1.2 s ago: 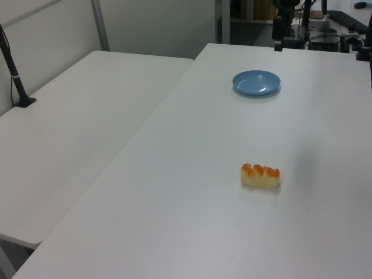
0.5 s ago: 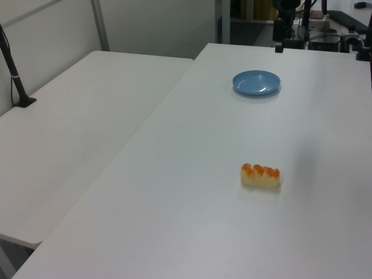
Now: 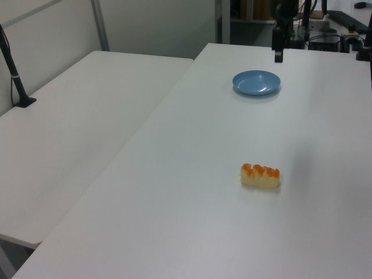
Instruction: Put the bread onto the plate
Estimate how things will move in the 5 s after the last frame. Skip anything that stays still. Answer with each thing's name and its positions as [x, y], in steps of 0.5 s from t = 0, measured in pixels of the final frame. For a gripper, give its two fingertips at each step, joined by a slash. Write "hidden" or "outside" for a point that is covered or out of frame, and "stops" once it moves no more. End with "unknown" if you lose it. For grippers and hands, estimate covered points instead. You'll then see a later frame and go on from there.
bread with orange top: [260, 176] [260, 176] [260, 176] [259, 175] [255, 164] [248, 110] [253, 80] [258, 78] [257, 80] stops
gripper: [285, 50]/[279, 63] [273, 99]/[268, 115] [266, 150]/[260, 169] [263, 170]/[258, 189] [257, 166]/[255, 172] [247, 109]/[245, 112] [256, 81]/[255, 83] [260, 79]/[259, 81] [257, 79]/[256, 85] [254, 62]/[251, 74] [252, 49]/[245, 61]

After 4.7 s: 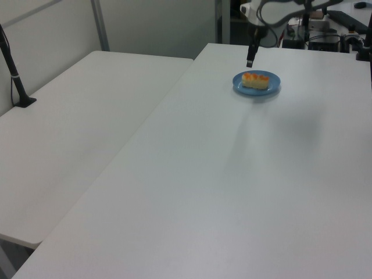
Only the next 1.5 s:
gripper: [253, 55]/[250, 67] [256, 46]/[247, 59] [271, 40]/[261, 53] [273, 40]/[262, 53]

